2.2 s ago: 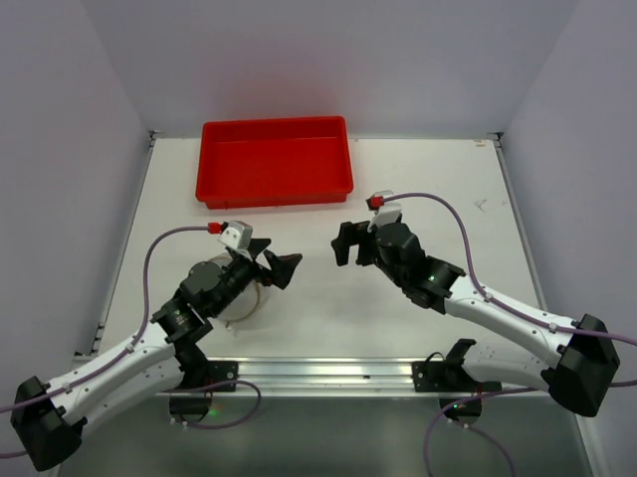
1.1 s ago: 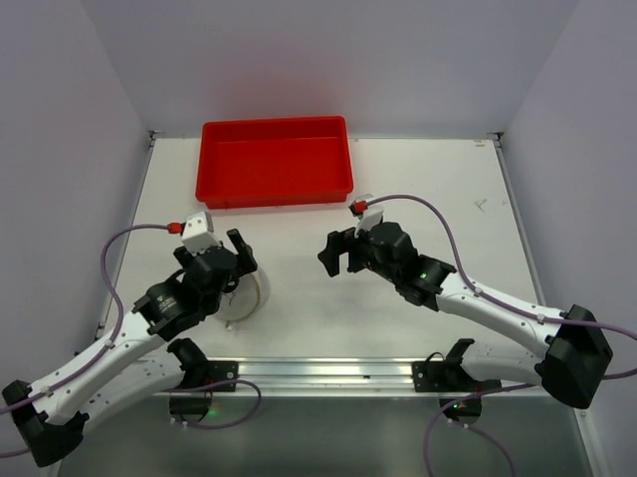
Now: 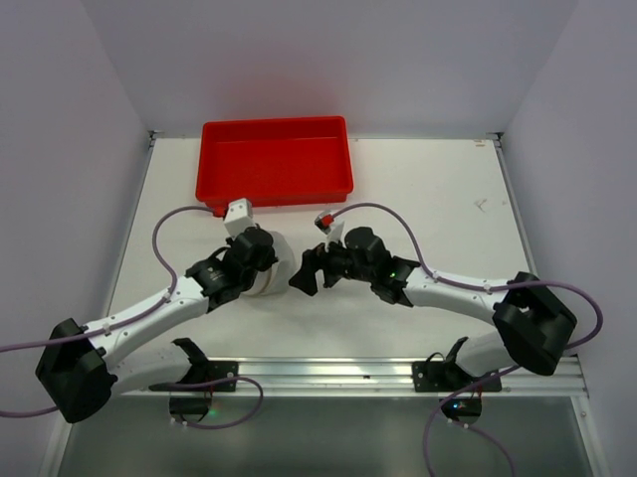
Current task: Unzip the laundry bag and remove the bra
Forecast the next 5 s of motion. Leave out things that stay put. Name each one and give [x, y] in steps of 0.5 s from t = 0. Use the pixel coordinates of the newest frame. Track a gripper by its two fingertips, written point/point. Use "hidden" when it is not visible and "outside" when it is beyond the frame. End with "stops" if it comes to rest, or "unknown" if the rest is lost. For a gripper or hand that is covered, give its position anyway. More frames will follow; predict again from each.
white mesh laundry bag: [264, 263] [271, 262] [272, 262] [279, 261] [322, 237] [313, 249] [310, 252] [307, 252] [306, 250] [305, 250] [297, 247]
robot's left gripper: [268, 245]/[268, 245] [260, 222]/[292, 212] [220, 235]/[251, 224] [225, 247]/[255, 238] [254, 263]/[279, 265] [270, 257]/[292, 261] [271, 258]/[293, 261] [275, 261]/[293, 262] [271, 259]/[291, 263] [280, 259]/[280, 259] [282, 250]/[282, 250]
robot's right gripper: [289, 282]/[309, 266] [289, 279]/[312, 266] [279, 273]/[302, 262] [298, 262]/[301, 260] [328, 232]/[329, 232] [323, 243]/[324, 242] [318, 246]/[318, 246] [317, 246]/[317, 246] [313, 242]/[314, 242] [316, 247]/[321, 246] [309, 271]/[318, 267]

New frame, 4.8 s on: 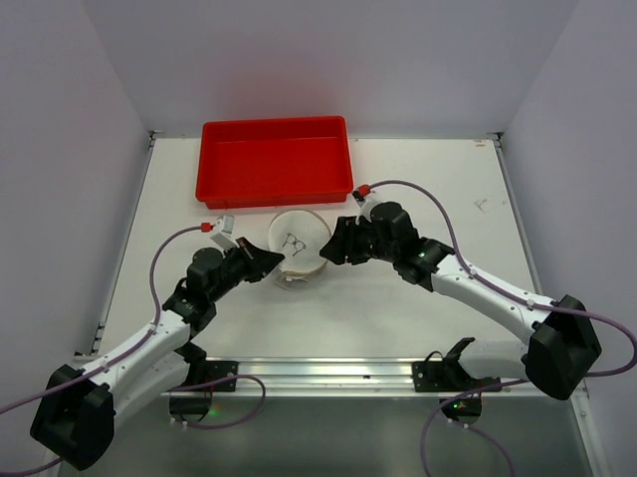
white mesh laundry bag: [300, 248] [293, 244] [290, 244] [288, 243] [286, 242] [285, 241] [285, 241] [284, 241] [287, 241] [289, 243] [290, 246]
robot's left gripper: [282, 255]/[282, 255] [279, 248]/[279, 248] [276, 247]/[276, 247] [273, 245]/[273, 245] [272, 245]/[272, 245] [270, 245]/[270, 245] [270, 245]/[270, 245] [269, 248]/[269, 248] [271, 246]/[271, 246] [265, 242]/[282, 239] [267, 253]/[287, 244]
robot's right gripper: [320, 253]/[335, 250] [295, 281]/[301, 278] [282, 269]/[290, 265] [274, 278]/[282, 275] [271, 268]/[279, 265] [272, 267]/[280, 264] [277, 268]/[281, 266] [286, 266]/[286, 266] [309, 265]/[310, 265] [317, 261]/[318, 261] [308, 264]/[309, 263]

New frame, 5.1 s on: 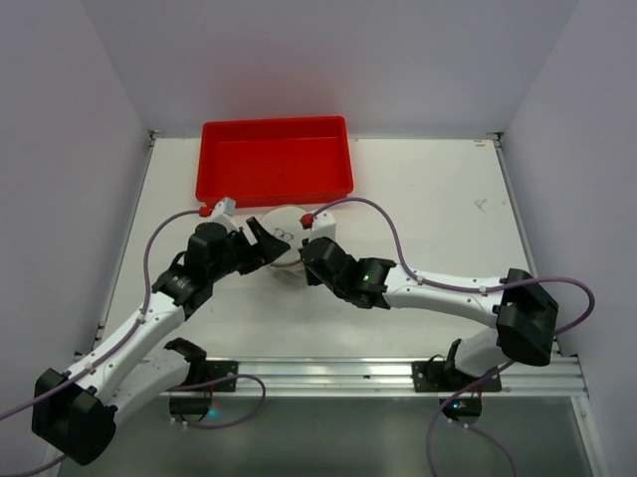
white mesh laundry bag: [290, 246] [287, 249] [285, 249] [283, 250] [283, 252] [282, 256] [278, 255] [279, 254] [290, 253] [292, 256] [284, 261]
robot's left gripper: [268, 255]/[288, 245] [258, 261]/[278, 249] [251, 266]/[270, 249] [257, 269]/[274, 249] [261, 269]/[275, 251] [265, 265]/[271, 256] [261, 254]/[261, 254] [262, 252]/[262, 252] [269, 248]/[269, 248] [251, 245]/[272, 238] [252, 261]/[272, 250]
robot's right gripper: [306, 262]/[307, 262] [293, 256]/[294, 256] [291, 254]/[292, 254] [288, 262]/[289, 261] [283, 267]/[284, 267] [278, 271]/[278, 270] [284, 274]/[285, 273] [317, 265]/[318, 265] [321, 268]/[322, 267] [312, 280]/[312, 280] [289, 265]/[290, 265]

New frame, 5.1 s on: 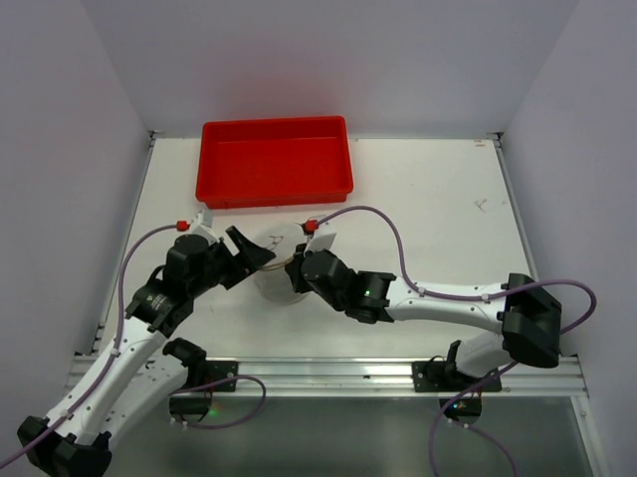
robot's left gripper: [254, 266]/[273, 254] [254, 279]/[271, 260] [260, 287]/[272, 268] [260, 271]/[260, 271] [272, 265]/[272, 265] [272, 264]/[272, 264] [270, 266]/[281, 263] [247, 259]/[272, 248] [238, 276]/[258, 261] [254, 287]/[270, 270] [262, 277]/[263, 276]
robot's right gripper: [287, 266]/[288, 266] [281, 270]/[282, 269] [279, 277]/[279, 277] [279, 284]/[280, 284] [302, 273]/[303, 272] [326, 270]/[327, 270] [326, 277]/[327, 276] [305, 283]/[306, 283] [282, 277]/[283, 276] [274, 284]/[275, 283] [270, 288]/[270, 288]

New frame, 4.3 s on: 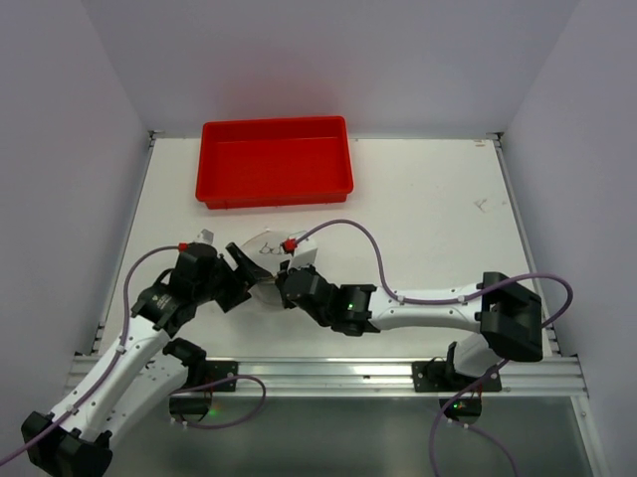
white mesh laundry bag: [273, 269] [274, 270] [275, 270] [287, 262] [300, 260] [300, 262] [294, 261] [292, 260] [292, 260] [294, 261] [301, 261]
robot's left gripper: [250, 293]/[270, 274] [258, 283]/[267, 273] [265, 275]/[265, 275] [273, 266]/[273, 266] [287, 265]/[287, 265] [282, 255]/[299, 253] [242, 256]/[267, 248] [252, 283]/[275, 265] [266, 278]/[285, 256] [275, 272]/[283, 262] [289, 262]/[289, 262]
robot's right gripper: [277, 281]/[278, 280] [270, 288]/[271, 288] [277, 288]/[278, 288] [320, 275]/[321, 274] [332, 272]/[332, 272] [311, 282]/[311, 282] [299, 271]/[299, 271] [298, 270]/[298, 270] [295, 272]/[296, 271] [290, 273]/[291, 272] [297, 276]/[298, 276]

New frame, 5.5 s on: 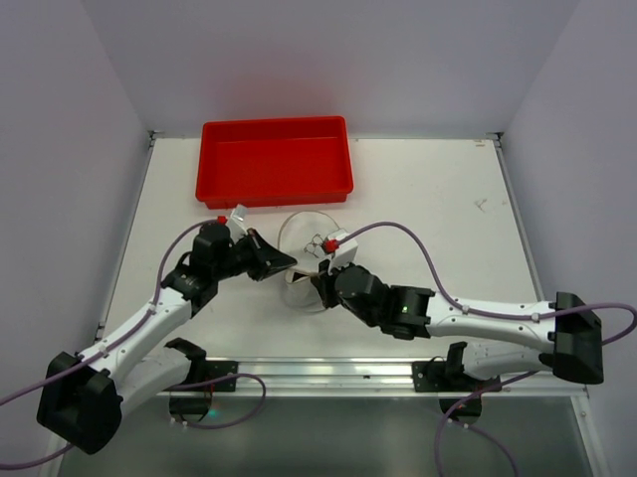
white mesh laundry bag: [309, 261] [308, 260] [297, 257] [289, 264] [290, 264] [292, 265] [292, 265] [293, 264] [293, 263] [293, 264] [291, 272]
black bra: [304, 280] [306, 280] [299, 278] [291, 278] stops
robot's left gripper: [294, 260]/[294, 260] [289, 261]/[289, 261] [280, 257]/[280, 257] [259, 271]/[278, 262] [247, 263]/[269, 253] [247, 251]/[269, 242] [253, 249]/[267, 243] [262, 242]/[262, 242] [267, 232]/[267, 232] [268, 231]/[268, 231] [253, 238]/[265, 235]
robot's right gripper: [313, 277]/[314, 277] [330, 277]/[330, 276] [320, 267]/[320, 266] [310, 259]/[311, 259] [313, 261]/[313, 261] [313, 263]/[313, 262] [312, 263]/[313, 262] [312, 264]/[314, 262] [301, 271]/[315, 254] [275, 268]/[289, 250] [302, 254]/[303, 253]

